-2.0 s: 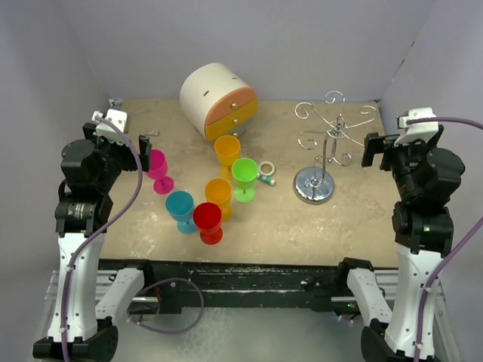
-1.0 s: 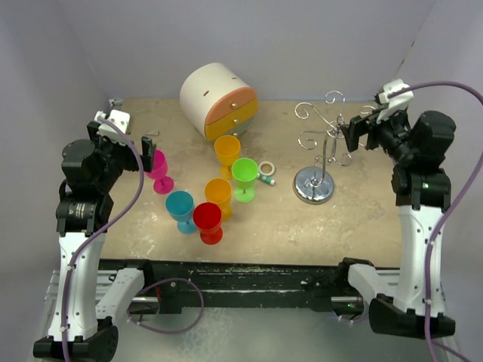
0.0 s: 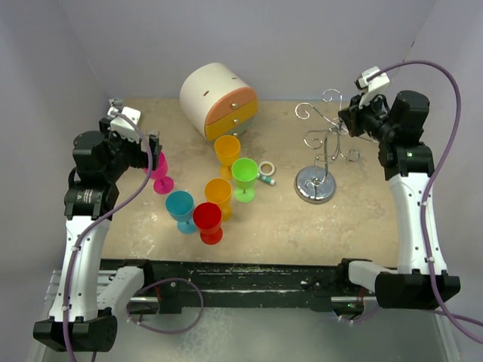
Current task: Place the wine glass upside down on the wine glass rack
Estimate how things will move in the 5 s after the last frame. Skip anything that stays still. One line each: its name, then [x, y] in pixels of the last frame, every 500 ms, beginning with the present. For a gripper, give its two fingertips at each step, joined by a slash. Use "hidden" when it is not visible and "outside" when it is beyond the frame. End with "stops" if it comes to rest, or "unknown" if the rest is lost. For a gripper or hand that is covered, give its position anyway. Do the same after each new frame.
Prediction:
pink wine glass: [158, 170] [158, 170] [158, 170] [155, 160] [165, 126] [197, 99] [209, 97] [216, 102] [254, 79] [294, 86] [303, 103]
robot's left gripper: [131, 135]/[161, 145] [134, 147]/[161, 156] [138, 154]/[150, 158] [147, 158]/[147, 158] [140, 104]/[140, 104] [184, 88]/[184, 88] [191, 83]/[191, 83] [192, 88]/[195, 90] [154, 88]/[180, 103] [142, 97]/[173, 115] [141, 97]/[172, 116]
robot's right gripper: [340, 111]/[340, 111] [339, 109]/[340, 109] [340, 114]/[340, 113] [329, 130]/[350, 116] [329, 110]/[359, 91] [263, 108]/[279, 93] [245, 108]/[250, 105] [247, 100]/[247, 100] [289, 70]/[289, 70] [325, 65]/[325, 65] [325, 84]/[325, 84]

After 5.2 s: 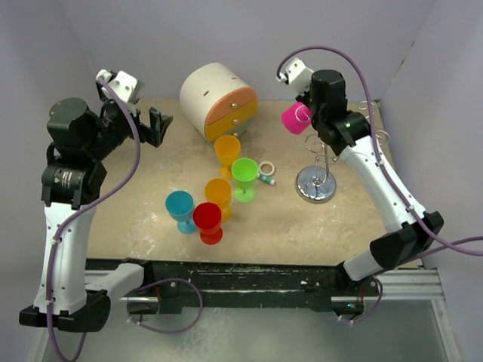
pink wine glass: [306, 111] [316, 116] [319, 112] [319, 106] [314, 110] [313, 113] [317, 114] [320, 115] [322, 116] stops
robot's left gripper: [141, 97]/[172, 116] [141, 98]/[172, 117] [141, 98]/[172, 117] [141, 98]/[172, 117] [142, 100]/[172, 119] [143, 104]/[173, 122] [143, 107]/[173, 125] [145, 109]/[173, 127] [148, 115]/[174, 133] [156, 137]/[179, 155] [167, 169]/[182, 188]
robot's right gripper: [328, 90]/[328, 90] [336, 99]/[336, 99] [335, 93]/[335, 93] [334, 85]/[334, 85] [327, 90]/[327, 90] [325, 93]/[326, 92] [324, 98]/[326, 96] [320, 105]/[325, 98] [320, 108]/[330, 97] [320, 111]/[330, 100] [314, 116]/[326, 104]

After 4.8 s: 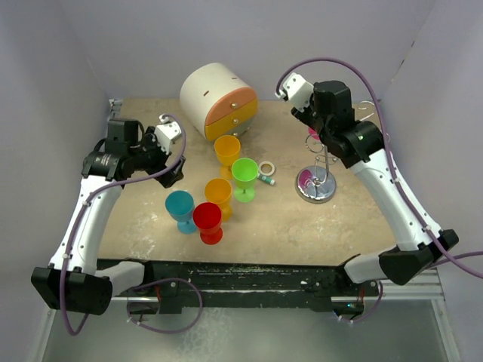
blue wine glass: [182, 210] [182, 210] [181, 209] [170, 188] [182, 128] [215, 95] [222, 88] [226, 88] [233, 89] [269, 75] [344, 51]
robot's left gripper: [165, 157]/[183, 176] [169, 178]/[180, 194] [176, 192]/[178, 195] [164, 177]/[164, 177] [165, 115]/[165, 115] [191, 84]/[191, 84] [195, 78]/[195, 78] [197, 79]/[197, 79] [197, 85]/[204, 91] [173, 92]/[194, 110] [160, 104]/[186, 127]
robot's right gripper: [317, 113]/[328, 101] [312, 114]/[325, 101] [310, 117]/[323, 103] [302, 124]/[322, 105] [297, 128]/[316, 102] [281, 98]/[295, 84] [267, 99]/[277, 91] [259, 94]/[261, 93] [269, 90]/[269, 90] [306, 75]/[306, 75] [390, 56]/[390, 56]

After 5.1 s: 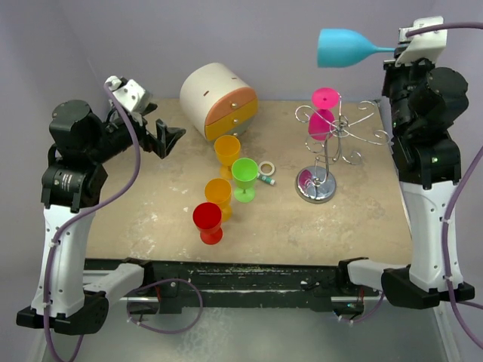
blue wine glass: [353, 48] [394, 64] [379, 81] [362, 90] [355, 102] [355, 111] [352, 114] [352, 117] [356, 121] [360, 122] [363, 122]
robot's left gripper: [159, 105]/[185, 128] [156, 109]/[182, 133] [154, 111]/[180, 136] [151, 112]/[178, 136] [151, 112]/[178, 136] [148, 112]/[176, 136] [148, 113]/[175, 138] stops
robot's right gripper: [400, 55]/[400, 55] [428, 63]/[428, 63] [397, 69]/[397, 69] [378, 75]/[378, 75] [372, 83]/[372, 83] [368, 90]/[368, 90] [363, 93]/[363, 93] [366, 95]/[366, 95] [374, 100]/[374, 100] [380, 102]/[380, 102] [381, 103]/[381, 103]

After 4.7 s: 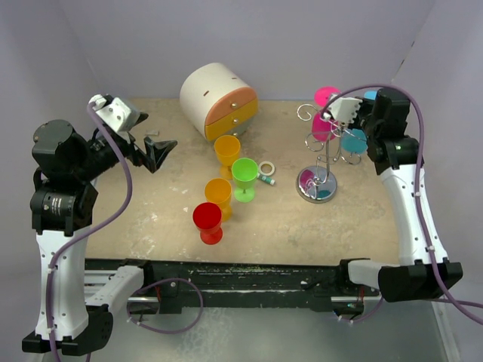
robot's left gripper: [149, 114]/[176, 140] [149, 115]/[176, 141] [148, 115]/[175, 140] [148, 115]/[175, 140] [147, 115]/[174, 141] [146, 116]/[173, 142] [144, 116]/[172, 142] [142, 117]/[171, 141] [159, 136]/[181, 157] [196, 180]/[205, 202] [202, 201]/[205, 216]
robot's right gripper: [380, 103]/[380, 103] [381, 101]/[381, 101] [375, 98]/[375, 98] [370, 101]/[371, 101] [367, 107]/[368, 106] [364, 109]/[366, 106] [357, 115]/[363, 107] [358, 117]/[367, 105] [377, 111]/[404, 94] [360, 115]/[392, 94] [356, 120]/[387, 98]

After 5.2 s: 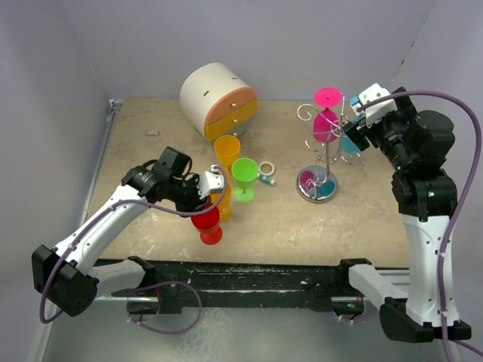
red wine glass: [207, 222] [192, 229] [177, 228] [169, 189] [170, 154] [196, 127] [216, 125] [220, 121] [231, 112] [292, 86] [382, 76]
robot's left gripper: [200, 204]/[202, 214] [189, 215]/[189, 216] [176, 215]/[176, 215] [162, 179]/[162, 179] [153, 145]/[153, 145] [176, 120]/[176, 120] [195, 117]/[195, 117] [196, 114]/[196, 114] [185, 109]/[195, 118] [164, 105]/[187, 123] [154, 113]/[183, 133]
robot's right gripper: [356, 120]/[387, 99] [355, 122]/[385, 100] [354, 121]/[385, 100] [355, 124]/[387, 102] [343, 123]/[375, 98] [297, 116]/[316, 93] [252, 124]/[263, 110] [248, 118]/[248, 118] [262, 108]/[262, 108] [327, 80]/[327, 80] [436, 86]/[436, 86]

